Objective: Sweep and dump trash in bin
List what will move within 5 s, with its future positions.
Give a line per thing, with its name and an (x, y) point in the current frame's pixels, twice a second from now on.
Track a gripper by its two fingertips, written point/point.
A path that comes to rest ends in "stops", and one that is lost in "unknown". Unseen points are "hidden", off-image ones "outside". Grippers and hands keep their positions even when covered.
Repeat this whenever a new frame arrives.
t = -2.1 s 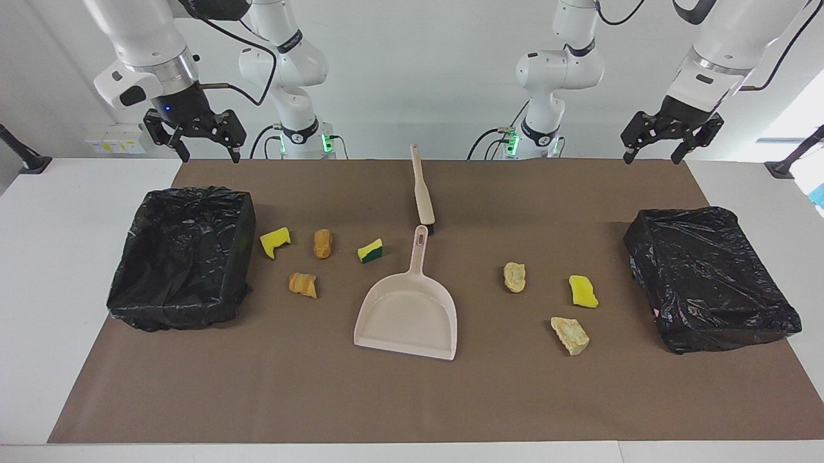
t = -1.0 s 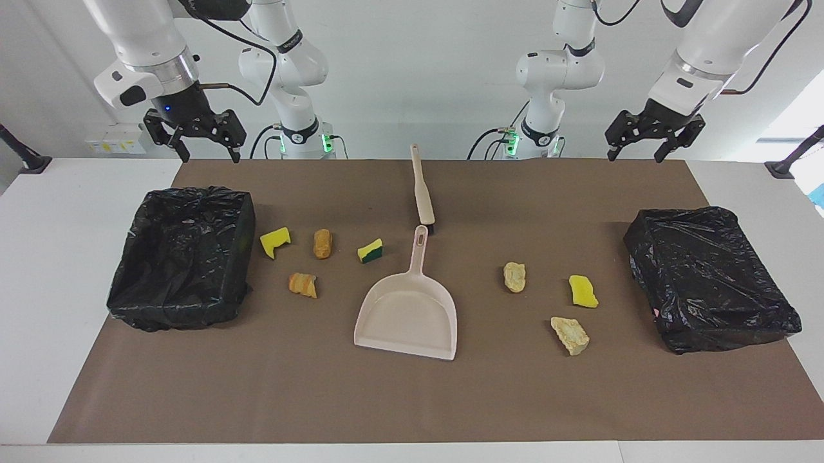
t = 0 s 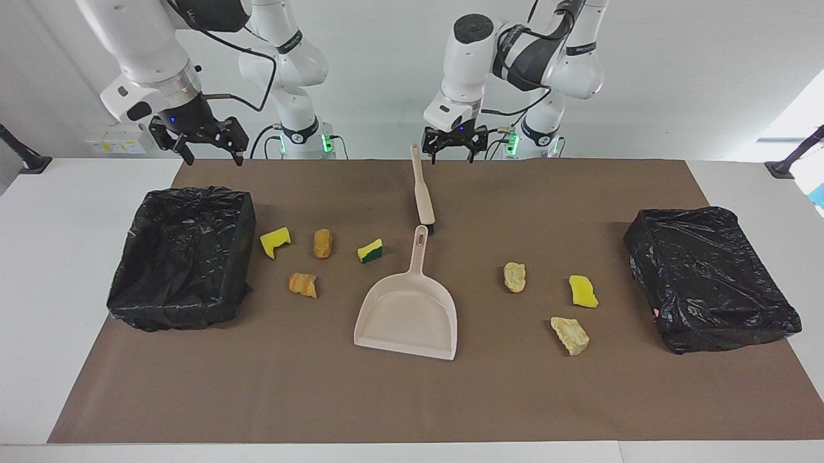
pale pink dustpan: (407, 309) (407, 309) (407, 309) (407, 309) (407, 309) (407, 309) (407, 309) (407, 309) (409, 308) (417, 302) (428, 287)
beige hand brush: (422, 193) (422, 193) (422, 193) (422, 193) (424, 193) (454, 202) (505, 219) (552, 250) (601, 294) (573, 289) (556, 263)
flat yellow sponge piece: (583, 291) (583, 291) (583, 291) (583, 291) (583, 291) (583, 291) (583, 291) (583, 291) (583, 290) (569, 282) (535, 261)
pale bread wedge: (569, 334) (569, 334) (569, 334) (569, 334) (569, 334) (569, 334) (569, 334) (569, 334) (565, 331) (545, 321) (520, 313)
robot's left gripper: (435, 163)/(470, 162) (410, 167)/(441, 166) (401, 168)/(431, 168) (400, 170)/(426, 170) (417, 169)/(425, 169) (447, 169)/(456, 168) (516, 198)/(525, 196) (596, 239)/(607, 240) (601, 261)/(613, 263) (571, 249)/(582, 251) (554, 214)/(564, 214)
robot's right gripper: (193, 161)/(238, 162) (224, 207)/(267, 206) (240, 218)/(282, 215) (241, 218)/(283, 215) (243, 218)/(285, 215) (270, 228)/(312, 227) (354, 246)/(393, 249) (406, 252)/(441, 254) (406, 254)/(427, 256) (406, 248)/(418, 248) (394, 231)/(403, 225)

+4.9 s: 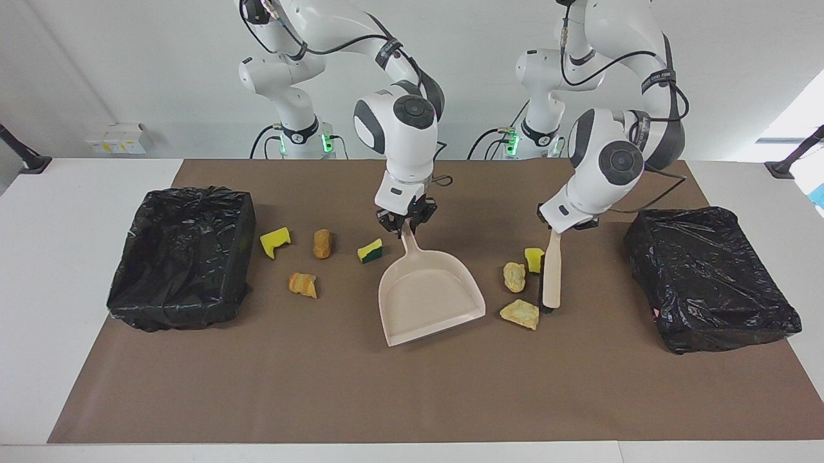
pale pink dustpan: (427, 289) (428, 279) (428, 276) (430, 274) (438, 275) (438, 275) (438, 275) (438, 276) (442, 278) (441, 280) (406, 274)
beige hand brush: (551, 266) (573, 255) (550, 243) (527, 237) (499, 235) (572, 273) (554, 300) (509, 273) (498, 250) (548, 245) (573, 251)
small pale food piece: (515, 277) (515, 277) (515, 277) (499, 274) (452, 273) (453, 274) (453, 274) (451, 274) (434, 272) (431, 273) (396, 266)
flat yellow sponge piece: (536, 261) (534, 262) (531, 261) (510, 256) (478, 256) (485, 265) (485, 265) (482, 264) (460, 254) (462, 255) (431, 248)
pale bread wedge: (520, 314) (519, 311) (519, 310) (519, 310) (519, 310) (519, 310) (519, 310) (486, 289) (459, 278) (456, 280) (422, 273)
robot's left gripper: (548, 218)/(558, 220) (580, 215)/(588, 212) (532, 213)/(541, 212) (479, 198)/(488, 199) (500, 198)/(509, 198) (567, 243)/(578, 244) (544, 256)/(554, 258) (482, 222)/(491, 223) (492, 215)/(501, 215) (533, 211)/(541, 210) (557, 214)/(566, 215)
robot's right gripper: (396, 232)/(407, 228) (378, 246)/(384, 237) (375, 261)/(378, 251) (379, 263)/(382, 253) (384, 267)/(386, 257) (384, 267)/(386, 257) (384, 267)/(386, 257) (386, 269)/(388, 259) (388, 272)/(390, 262) (386, 273)/(389, 264) (340, 262)/(343, 251)

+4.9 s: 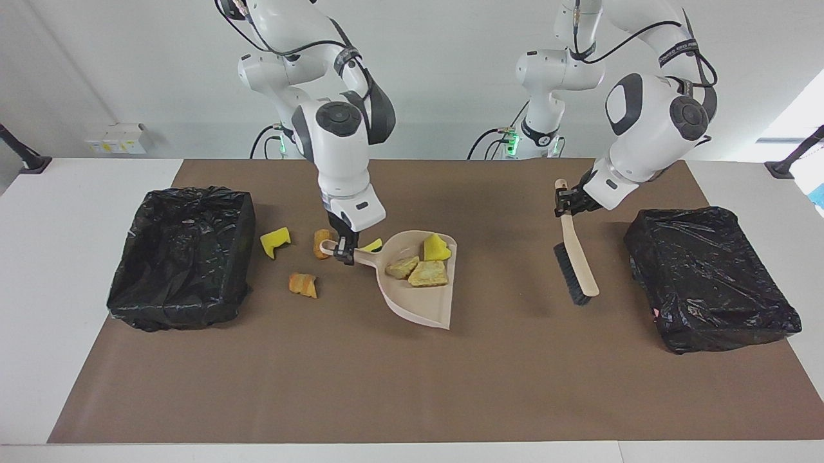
pale pink dustpan: (412, 274) (357, 276) (320, 271) (282, 260) (243, 248) (174, 224) (155, 215) (151, 203) (160, 206) (220, 238) (267, 268)
beige hand brush: (574, 251) (563, 248) (496, 228) (454, 211) (443, 210) stops
small pale food piece: (402, 266) (348, 266) (313, 260) (276, 248) (237, 237) (185, 223) (175, 220) (204, 243) (193, 247) hidden (187, 250)
flat yellow sponge piece: (436, 248) (385, 250) (353, 244) (316, 235) (277, 225) (219, 212) (208, 206) (214, 220) (214, 220) hidden (214, 220)
pale bread wedge: (427, 273) (372, 276) (335, 271) (299, 262) (261, 252) (208, 241) (212, 247) (225, 236) (225, 235) hidden (225, 235)
robot's left gripper: (558, 215)/(567, 215) (549, 212)/(558, 212) (481, 189)/(491, 189) (437, 179)/(446, 178) (433, 181)/(442, 180) (433, 183)/(442, 183) stops
robot's right gripper: (347, 263)/(350, 253) (288, 259)/(294, 248) (252, 247)/(260, 236) (192, 234)/(199, 223) (150, 220)/(157, 208) (101, 199)/(109, 188) (76, 188)/(82, 177) (82, 177)/(87, 164) (102, 180)/(110, 170) (159, 192)/(171, 184) (226, 212)/(240, 206)

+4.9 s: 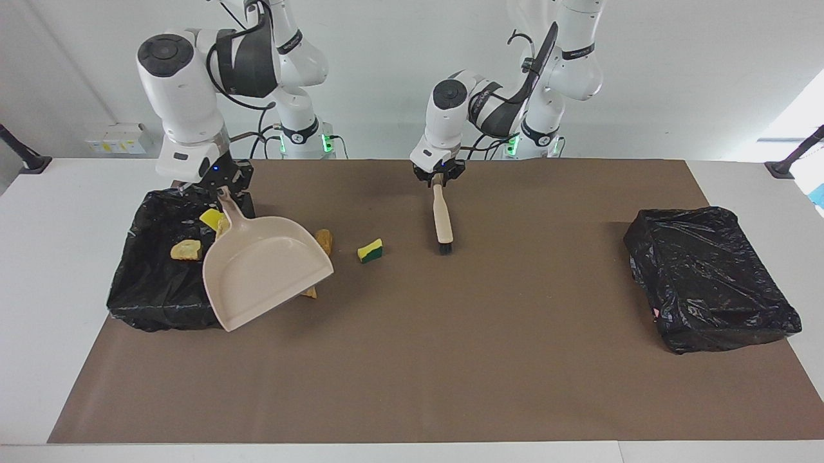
pale pink dustpan: (261, 265) (315, 297) (375, 319) (417, 336) (435, 338) (441, 336) stops
beige hand brush: (442, 211) (440, 210) (440, 210) hidden hidden hidden (440, 210) (440, 210) (440, 210) (436, 208) (398, 207)
robot's left gripper: (429, 186)/(441, 185) (424, 186)/(447, 184) (432, 195)/(463, 192) (482, 222)/(515, 219) (545, 251)/(580, 248) (585, 266)/(622, 262) (585, 277)/(625, 275) (516, 297)/(557, 296) (449, 291)/(489, 293) (423, 280)/(460, 284) (424, 272)/(450, 274)
robot's right gripper: (219, 208)/(232, 202) (294, 233)/(307, 231) (363, 255)/(376, 253) (413, 281)/(425, 281) (430, 278)/(444, 278) (431, 275)/(450, 275) (423, 232)/(460, 231) (424, 187)/(457, 188) (427, 180)/(450, 180) (434, 182)/(442, 182) (399, 175)/(408, 177)

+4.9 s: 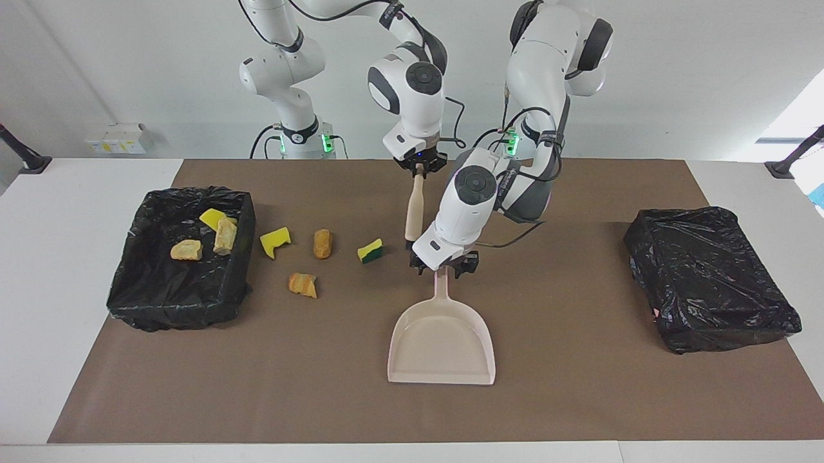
pale pink dustpan: (442, 336) (455, 336) (476, 328) (507, 302) (518, 274) (501, 264) (492, 264) stops
beige hand brush: (415, 206) (351, 209) (299, 211) (293, 217) (333, 224) (350, 227) (325, 238) (303, 249) (312, 247) (346, 241) (297, 255)
notched yellow sponge piece: (274, 240) (274, 240) (273, 240) (286, 246) (330, 257) (356, 263) (334, 272) (318, 280) (327, 282) (365, 283) (362, 287)
brown nugget: (322, 243) (322, 243) (322, 243) (325, 243) (350, 240) (380, 237) stops
yellow and green sponge piece: (369, 251) (369, 251) (369, 251) (369, 251) (382, 256) (399, 264) stops
robot's left gripper: (421, 272)/(455, 276) (438, 272)/(450, 272) (490, 261)/(503, 266) (566, 252)/(576, 262) (583, 249)/(589, 261) (562, 242)/(566, 253) (551, 239)/(556, 249) stops
robot's right gripper: (417, 176)/(425, 177) (352, 179)/(361, 182) (306, 174)/(314, 179) (299, 184)/(307, 188) (346, 192)/(355, 194) (347, 191)/(357, 191) (313, 204)/(323, 203) (281, 218)/(290, 216) (323, 212)/(332, 210) (316, 210)/(326, 208) (253, 225)/(263, 225)

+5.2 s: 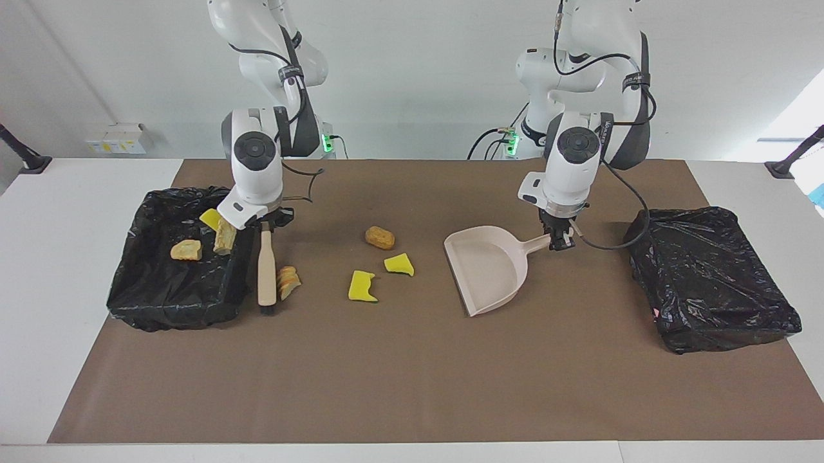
pale pink dustpan: (491, 266) (491, 269) (488, 268) (473, 260) (473, 259) (482, 259) (473, 248) (467, 240) (494, 258) (537, 275) (624, 275)
beige hand brush: (266, 265) (306, 264) (361, 264) (410, 256) (416, 234) (378, 208) (387, 211) (434, 222) (446, 216) (394, 212) (410, 208)
notched yellow sponge piece: (362, 287) (362, 287) (385, 292) (444, 281) (489, 277) (499, 277) (487, 267) (484, 261) (509, 275) (564, 291) (661, 292)
brown nugget: (380, 237) (380, 237) (380, 237) (395, 235) (404, 234) (404, 234) (413, 238) (453, 247) (476, 262) (524, 279) (611, 283)
small croissant piece: (288, 282) (323, 277) (374, 274) (430, 267) (471, 266) (480, 265) (471, 254) (475, 247) (498, 262) (547, 279) (638, 279)
yellow and green sponge piece: (399, 264) (399, 264) (399, 264) (443, 252) (477, 246) (485, 245) (478, 236) (477, 229) (495, 240) (537, 254) (614, 251)
robot's left gripper: (548, 239)/(553, 249) (545, 237)/(552, 246) (528, 231)/(534, 239) (517, 225)/(523, 234) (532, 231)/(539, 239) (538, 231)/(544, 241) (526, 221)/(530, 231) (525, 220)/(529, 230) (542, 229)/(548, 238) (583, 236)/(591, 245) (657, 224)/(669, 233)
robot's right gripper: (260, 230)/(270, 230) (326, 227)/(335, 227) (384, 233)/(393, 232) (427, 218)/(436, 216) (407, 190)/(416, 189) (375, 170)/(383, 170) (385, 183)/(393, 184) (425, 191)/(434, 190) (443, 184)/(451, 183) (384, 178)/(394, 177) (394, 178)/(403, 177)

